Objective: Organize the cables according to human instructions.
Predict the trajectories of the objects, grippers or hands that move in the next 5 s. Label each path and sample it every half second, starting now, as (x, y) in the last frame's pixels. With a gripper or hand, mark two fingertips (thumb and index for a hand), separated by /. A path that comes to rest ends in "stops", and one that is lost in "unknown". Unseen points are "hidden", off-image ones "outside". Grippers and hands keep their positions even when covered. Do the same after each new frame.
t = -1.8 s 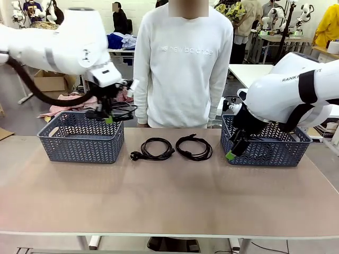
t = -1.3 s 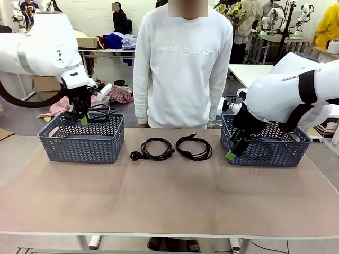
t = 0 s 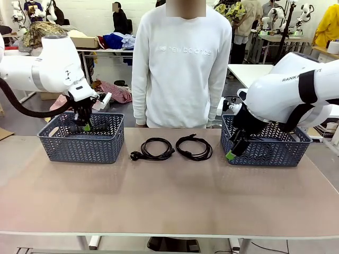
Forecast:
black power cable: (90, 126) (92, 134) (94, 143) stops
hand on the left: outside outside outside outside outside outside outside outside (104, 108)/(97, 115) (85, 96)/(77, 104) (99, 106)/(93, 117)
robot's left gripper: (87, 129)/(90, 124) (85, 128)/(91, 115) (85, 125)/(93, 112) (86, 124)/(93, 111) (92, 123)/(96, 110) (107, 130)/(107, 115) (115, 149)/(114, 132) stops

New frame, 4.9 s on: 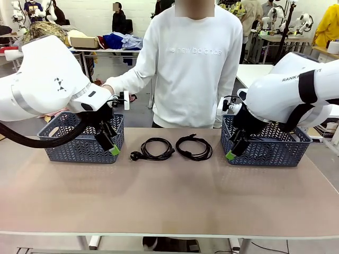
robot's left gripper: (116, 151)/(115, 135) (116, 151)/(115, 135) (120, 151)/(121, 133) (140, 148)/(144, 132) (145, 147)/(149, 133) (146, 147)/(149, 133) (148, 150)/(152, 135) (151, 155)/(154, 142) (153, 160)/(155, 147) (153, 165)/(156, 152) (152, 166)/(155, 154)

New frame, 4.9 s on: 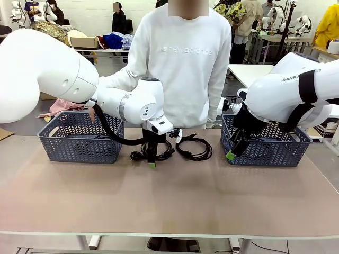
black power cable: (154, 150) (154, 150) (154, 150) (153, 151) (153, 144) (149, 132) (126, 124) (103, 116) (89, 120) (91, 122) (95, 128)
hand on the left: (98, 112)/(93, 123) (98, 112)/(93, 124) (99, 113)/(94, 125) (99, 113)/(94, 125) (102, 110)/(97, 118) (106, 107)/(100, 110) outside outside outside outside outside
robot's left gripper: (152, 166)/(155, 153) (152, 167)/(155, 155) (153, 166)/(154, 158) (154, 161)/(154, 160) (152, 161)/(152, 159) (153, 136)/(154, 133) (137, 116)/(138, 114) (101, 114)/(102, 112) (87, 126)/(88, 124) (90, 128)/(91, 125) (94, 133)/(96, 127)

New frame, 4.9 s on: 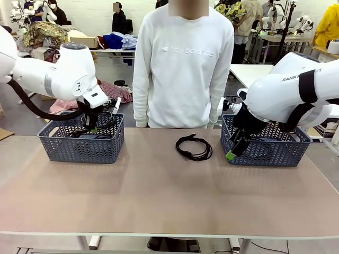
black power cable: (95, 125) (95, 136) (95, 140) stops
hand on the left: outside outside outside outside outside outside outside outside (102, 108)/(95, 115) (84, 94)/(76, 102) (94, 106)/(89, 117)
robot's left gripper: (94, 132)/(96, 127) (92, 135)/(96, 123) (91, 133)/(96, 121) (93, 130)/(98, 117) (95, 131)/(100, 118) (115, 138)/(116, 124) (126, 152)/(125, 137) stops

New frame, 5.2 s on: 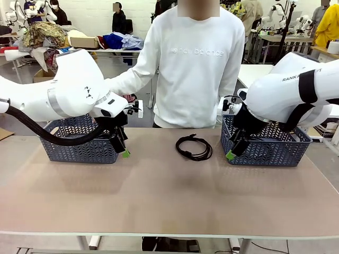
hand on the left: (99, 110)/(94, 122) (95, 109)/(89, 120) (91, 107)/(85, 118) (90, 108)/(84, 119) (92, 108)/(85, 119) (92, 108)/(87, 119) (93, 108)/(87, 119) (93, 109)/(88, 120) stops
robot's left gripper: (126, 154)/(126, 139) (126, 154)/(126, 138) (133, 149)/(140, 133) (151, 147)/(161, 134) (154, 146)/(164, 134) (154, 146)/(165, 134) (158, 148)/(170, 137) (167, 144)/(183, 137) (169, 146)/(185, 140) (169, 148)/(186, 143) (168, 150)/(185, 145)

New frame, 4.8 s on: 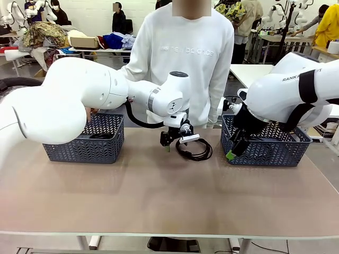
coiled black cable: (194, 148) (194, 148) (194, 148) (193, 148) (192, 148) (189, 149) (189, 148) (183, 127) (159, 112) (126, 105) (105, 110)
hand on the left: (94, 111)/(89, 122) (94, 111)/(90, 123) (95, 111)/(90, 123) (95, 112)/(90, 123) (95, 112)/(90, 124) (95, 110)/(90, 122) (95, 110)/(90, 120) (95, 103)/(88, 106) outside outside outside
robot's left gripper: (168, 149)/(185, 144) (167, 152)/(184, 147) (166, 153)/(182, 149) (167, 154)/(180, 151) (170, 153)/(177, 151) (173, 152)/(174, 152) (172, 152)/(174, 151) (168, 133)/(170, 132) (146, 119)/(147, 118) (109, 115)/(110, 113) (88, 122)/(90, 120)

